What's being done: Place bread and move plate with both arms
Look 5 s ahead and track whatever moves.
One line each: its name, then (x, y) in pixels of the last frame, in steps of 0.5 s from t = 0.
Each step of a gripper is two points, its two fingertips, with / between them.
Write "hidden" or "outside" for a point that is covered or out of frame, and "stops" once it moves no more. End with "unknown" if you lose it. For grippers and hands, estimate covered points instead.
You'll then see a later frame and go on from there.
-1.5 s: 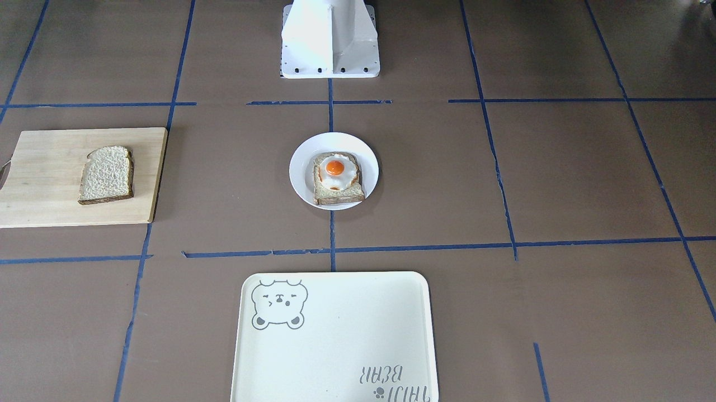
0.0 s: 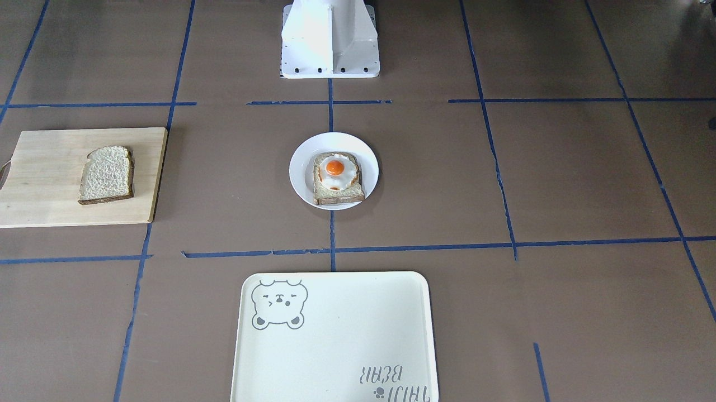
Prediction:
plain bread slice: (107, 174) (107, 174) (107, 174) (107, 174) (107, 174) (109, 174) (114, 174) (137, 170) (180, 164) (258, 164) (322, 163)
robot's right gripper: outside (35, 151)/outside (81, 169)/(47, 172) (99, 175)/(68, 177) (101, 178)/(73, 179) (101, 179)/(79, 180) (95, 178)/(91, 179) (110, 172)/(107, 173) (160, 166)/(158, 167) (257, 160)/(255, 161) (304, 166)/(302, 166)

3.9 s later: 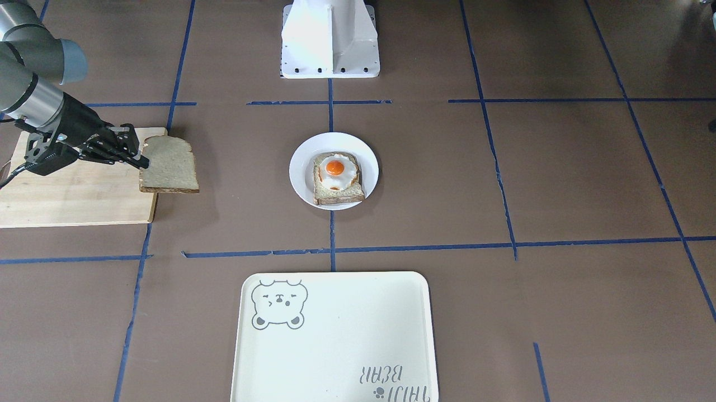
plain bread slice: (169, 164) (246, 164) (321, 163) (327, 165) (332, 166) (338, 167) stops
robot's left gripper: outside/(710, 130) outside/(710, 129) outside/(710, 129) outside/(709, 129) outside/(709, 129) outside/(709, 129) outside/(709, 129) outside/(708, 129) (684, 147)/(650, 140) (570, 159)/(541, 156) (462, 161)/(436, 156)
robot's right gripper: (149, 165)/(147, 166) (243, 161)/(241, 161) (301, 164)/(299, 165) (317, 170)/(315, 171) (319, 167)/(317, 167) (318, 167)/(316, 167) (317, 169)/(315, 169) (323, 168)/(304, 172) (284, 162)/(253, 169) (211, 173)/(181, 174) (137, 170)/(103, 174)

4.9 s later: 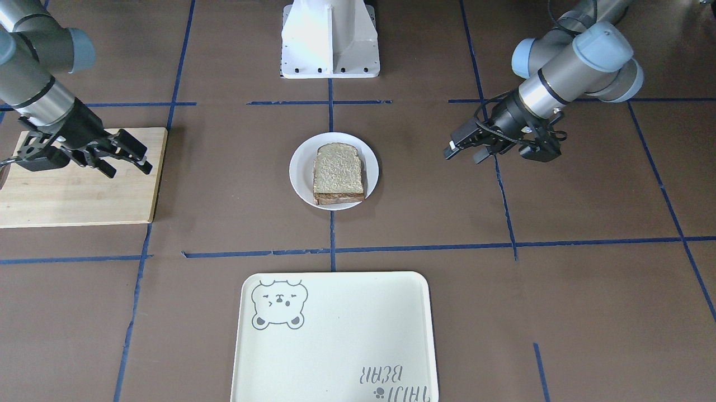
robot's left gripper: (476, 161)/(449, 157) (421, 168)/(399, 158) (403, 171)/(387, 162) (393, 172)/(379, 165) (385, 174)/(373, 168) (381, 172)/(371, 167) (374, 170)/(365, 166) (371, 170)/(364, 167) (369, 169)/(362, 166) (365, 167)/(361, 165) (358, 163)/(357, 163)
robot's right gripper: (150, 171)/(117, 175) (101, 164)/(66, 170) (95, 161)/(60, 167) (95, 161)/(60, 167) (90, 157)/(56, 164) stops

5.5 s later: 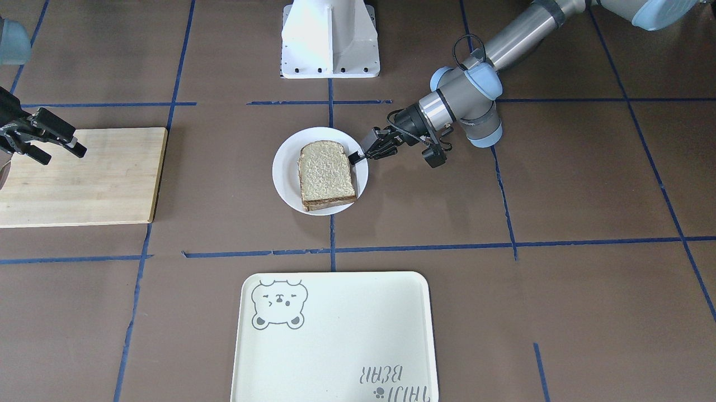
plain bread slice: (326, 173) (329, 225) (336, 273) (344, 321) (349, 351) stops
round white plate: (320, 171) (321, 221) (328, 267) (336, 314) (342, 344) stops
bread slice with fried egg: (327, 180) (330, 232) (337, 279) (345, 326) (351, 356) stops
robot's left gripper: (351, 163)/(350, 162) (354, 201)/(353, 201) (356, 278)/(355, 278) (365, 312)/(364, 313) (366, 316)/(366, 317) (367, 311)/(361, 316) (386, 308)/(377, 316) (432, 297)/(420, 302) (543, 276)/(516, 277) (670, 215)/(629, 210) outside/(713, 159)
robot's right gripper: (84, 154)/(50, 161) (72, 151)/(40, 157) (65, 140)/(33, 147) (62, 130)/(30, 136) (62, 129)/(30, 136) (62, 129)/(30, 136) (63, 131)/(31, 137) (49, 135)/(17, 141) (5, 152)/outside outside outside

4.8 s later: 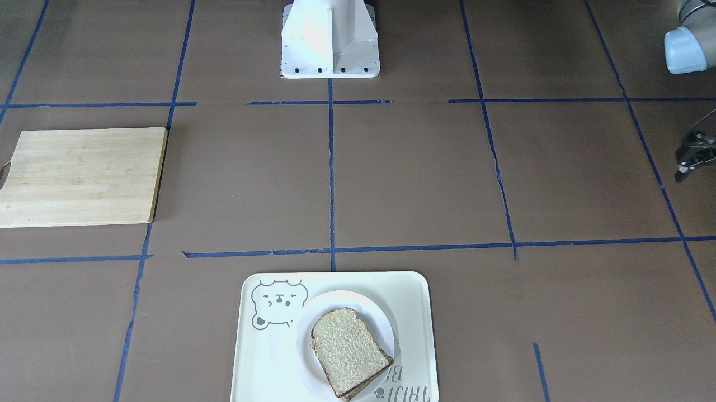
robot's left gripper: outside/(677, 180) outside outside outside outside outside outside outside stops

